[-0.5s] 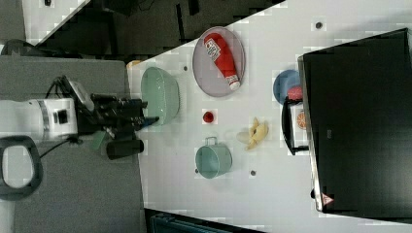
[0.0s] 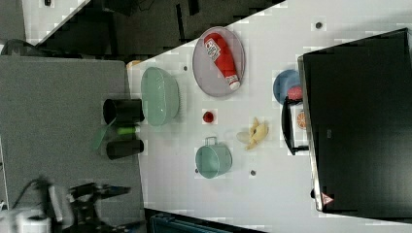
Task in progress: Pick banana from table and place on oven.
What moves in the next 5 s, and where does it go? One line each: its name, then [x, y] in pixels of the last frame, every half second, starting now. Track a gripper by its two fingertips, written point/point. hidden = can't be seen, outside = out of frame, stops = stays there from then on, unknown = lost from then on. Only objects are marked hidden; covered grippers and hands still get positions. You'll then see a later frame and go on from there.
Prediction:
plush peeled banana: [255, 134] [255, 134] [255, 134] [255, 134] [255, 134] [244, 129] [233, 124] [243, 128] [259, 134] [276, 140] [310, 120]
black robot gripper: [130, 189]/[144, 223] [166, 163]/[181, 192] [202, 137]/[218, 160] [227, 126]/[242, 147] [243, 127]/[259, 146] [234, 124]/[245, 139] [225, 122]/[232, 133] [235, 126]/[242, 136] [251, 131]/[259, 141] [268, 136]/[277, 147] [303, 118]/[312, 127]

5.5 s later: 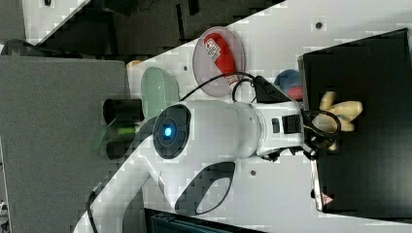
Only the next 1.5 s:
black robot gripper: [319, 111]/[337, 138] [304, 121]/[324, 150] [221, 135]/[238, 162] [138, 149]/[153, 174]

